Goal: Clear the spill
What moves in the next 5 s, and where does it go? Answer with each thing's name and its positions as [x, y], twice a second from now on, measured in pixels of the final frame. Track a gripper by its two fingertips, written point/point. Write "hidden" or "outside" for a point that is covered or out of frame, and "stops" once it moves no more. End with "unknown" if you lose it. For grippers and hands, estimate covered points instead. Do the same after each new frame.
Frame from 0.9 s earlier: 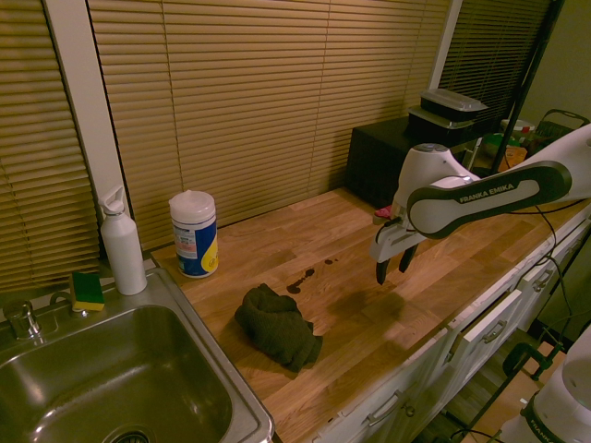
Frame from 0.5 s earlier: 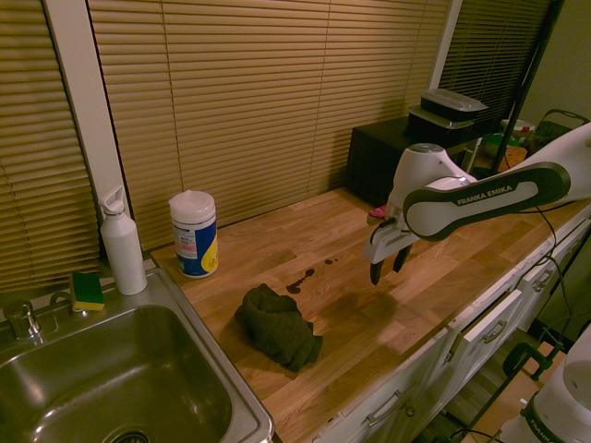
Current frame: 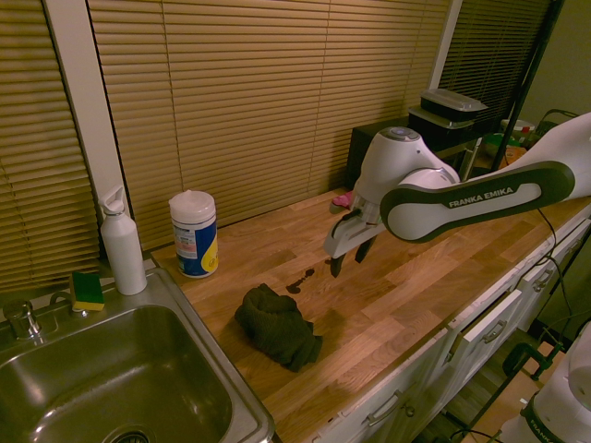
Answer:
dark green cloth: [279, 328] [279, 328] [279, 328] [279, 328] [280, 328] [283, 328] [287, 321] [291, 305] [301, 288] [320, 268] [329, 260]
gripper: [358, 259]/[335, 272] [313, 264]/[289, 281] [283, 280]/[258, 300] [276, 304]/[252, 327] [278, 310]/[255, 333] [275, 311]/[257, 327] [276, 303]/[267, 310] [278, 290]/[271, 295] [294, 270]/[288, 273] [315, 253]/[309, 256] [337, 241]/[331, 243]

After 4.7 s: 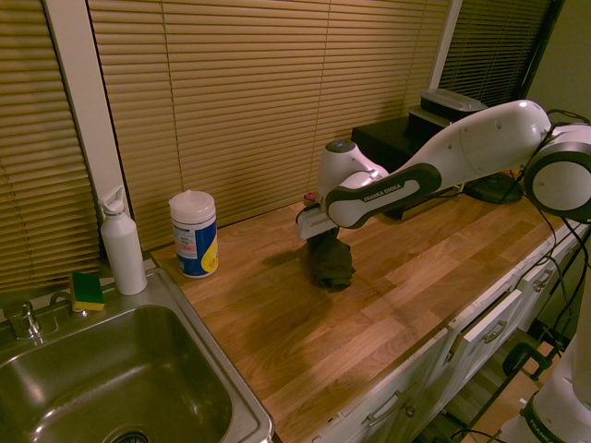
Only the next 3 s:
dark green cloth: [330, 259] [327, 261] [325, 263] [304, 283] [287, 304] [273, 316] [271, 319]
gripper: [326, 246]/[320, 249] [340, 238]/[334, 241] [322, 248]/[316, 251] [298, 266]/[292, 270] [278, 287]/[271, 292] [260, 301]/[254, 306] [257, 303]/[250, 309]

